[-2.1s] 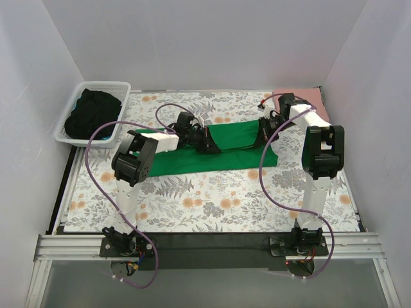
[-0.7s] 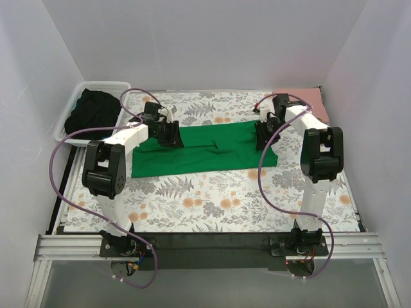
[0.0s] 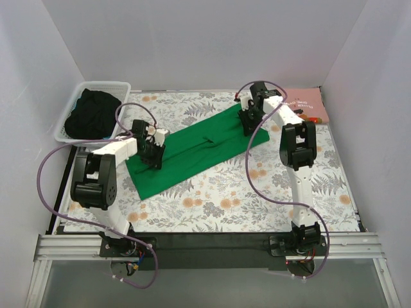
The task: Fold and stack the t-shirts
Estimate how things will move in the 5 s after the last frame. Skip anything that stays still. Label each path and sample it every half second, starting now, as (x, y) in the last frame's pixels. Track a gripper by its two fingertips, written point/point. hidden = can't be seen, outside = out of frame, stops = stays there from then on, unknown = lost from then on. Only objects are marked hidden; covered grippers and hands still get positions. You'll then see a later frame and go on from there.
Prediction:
green t-shirt: (197, 150) (195, 157) (195, 161) (198, 165) (212, 175) (212, 175) (212, 171) (208, 153) (207, 149) stops
robot's left gripper: (158, 167)/(161, 168) (170, 168)/(173, 170) (168, 167)/(171, 169) (186, 185)/(187, 188) (204, 192)/(207, 194) (201, 160)/(203, 160) (194, 163)/(197, 163) (192, 142)/(194, 141) (189, 135)/(193, 134) (161, 107)/(175, 121) (171, 193)/(172, 206)
robot's right gripper: (246, 135)/(249, 134) (245, 125)/(250, 122) (236, 135)/(236, 135) (237, 136)/(237, 136) (223, 130)/(223, 130) (227, 121)/(227, 121) (225, 148)/(225, 148) (222, 129)/(222, 129) (220, 121)/(228, 118) (238, 111)/(251, 94) (239, 200)/(240, 187)

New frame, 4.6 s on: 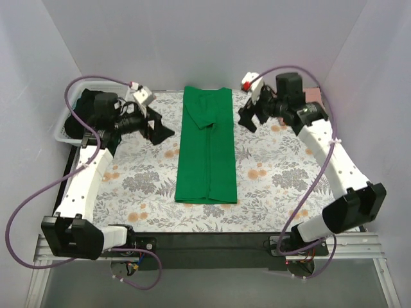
green t-shirt: (207, 148) (207, 148) (207, 148) (207, 148) (207, 148) (206, 152) (205, 149) (205, 141) (205, 137) stops
robot's left gripper: (162, 116)/(175, 132) (173, 199)/(173, 212) (177, 195)/(177, 206) (179, 193)/(179, 204) (181, 197)/(180, 207) (181, 204)/(181, 206) (183, 199)/(183, 201) (182, 156)/(182, 157) (181, 137)/(181, 138) (175, 128)/(182, 139) (183, 158)/(187, 171)
robot's right gripper: (237, 123)/(249, 105) (237, 199)/(238, 187) (233, 204)/(232, 193) (231, 200)/(231, 197) (230, 197)/(230, 197) (234, 203)/(234, 203) (237, 199)/(237, 199) (230, 151)/(230, 151) (228, 133)/(228, 133) (229, 133)/(232, 118) (230, 160)/(231, 154)

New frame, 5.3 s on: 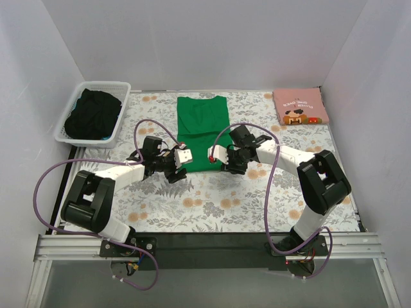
green t-shirt: (205, 135) (205, 135) (203, 138) (200, 156) (198, 176) (195, 177) (196, 188) (197, 198) stops
robot's left gripper: (183, 163)/(187, 176) (184, 165)/(186, 174) (185, 164)/(186, 166) (181, 185)/(181, 187) (173, 162)/(174, 164) (171, 158)/(171, 159) (173, 185)/(174, 186) (175, 157)/(179, 167) (201, 166)/(202, 177) (204, 177)/(204, 179) (204, 177)/(204, 178)
robot's right gripper: (232, 173)/(232, 166) (230, 169)/(230, 167) (232, 166)/(232, 166) (236, 181)/(236, 181) (227, 162)/(227, 162) (218, 159)/(218, 159) (225, 183)/(225, 183) (218, 155)/(218, 153) (209, 166)/(209, 166) (205, 171)/(206, 171) (202, 182)/(202, 182)

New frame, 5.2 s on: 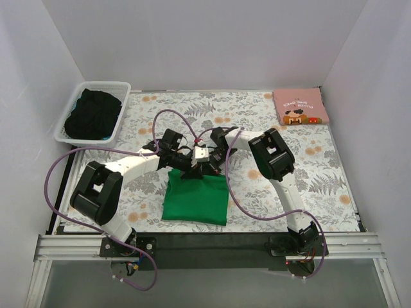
green t-shirt: (196, 198) (198, 191) (200, 185) (200, 183) (200, 183) (200, 183) (200, 183) (200, 182) (202, 179) (204, 173) (205, 169)
robot's left gripper: (203, 177)/(203, 178) (205, 163)/(205, 165) (204, 164)/(204, 166) (194, 145)/(199, 154) (188, 156)/(195, 159) (175, 154)/(185, 156) (175, 157)/(183, 159) (178, 159)/(179, 160) (173, 158)/(174, 158) (168, 144)/(181, 146) (190, 162)/(198, 155)
robot's right gripper: (202, 186)/(202, 186) (202, 187)/(202, 187) (204, 169)/(207, 167) (234, 132)/(240, 128) (219, 161)/(221, 160) (220, 165)/(222, 165) (220, 166)/(222, 165) (220, 166)/(222, 165) (221, 163)/(222, 163) (217, 145)/(226, 139) (208, 155)/(214, 156)

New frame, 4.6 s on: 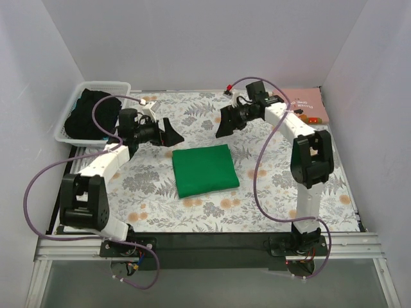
robot's left gripper: (171, 137)/(185, 139) (191, 164)/(199, 156) (186, 150)/(193, 143) (199, 180)/(207, 172) (188, 171)/(195, 163) (195, 185)/(203, 176) (189, 184)/(197, 175) (205, 160)/(214, 169) (225, 175)/(227, 182) (232, 179)/(232, 182) (234, 180)/(234, 182)
robot's right gripper: (215, 137)/(225, 131) (207, 159)/(214, 162) (216, 144)/(222, 147) (212, 169)/(218, 175) (215, 160)/(219, 166) (204, 179)/(209, 183) (220, 176)/(225, 182) (242, 156)/(252, 159) (252, 159)/(264, 164) (251, 163)/(262, 170) (244, 167)/(254, 176)

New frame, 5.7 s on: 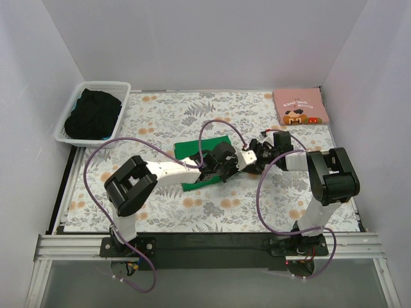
green t-shirt: (207, 163) (208, 161) (208, 161) (210, 157) (222, 140) (250, 117) (267, 104) (277, 94) (281, 89) (284, 86) (291, 93)
robot's left gripper: (234, 172)/(235, 173) (236, 164)/(237, 165) (237, 165)/(238, 166) (236, 163)/(238, 166) (209, 142)/(222, 155) (181, 150)/(196, 157) (181, 155)/(197, 162) (183, 157)/(198, 164) stops
robot's right gripper: (234, 162)/(241, 169) (229, 157)/(235, 164) (225, 152)/(229, 158) (224, 155)/(224, 155) (237, 125)/(237, 125) (262, 104)/(262, 104) (278, 93)/(278, 93) (284, 85)/(284, 85) (288, 78)/(288, 78) (294, 78)/(294, 78) (301, 84)/(301, 84)

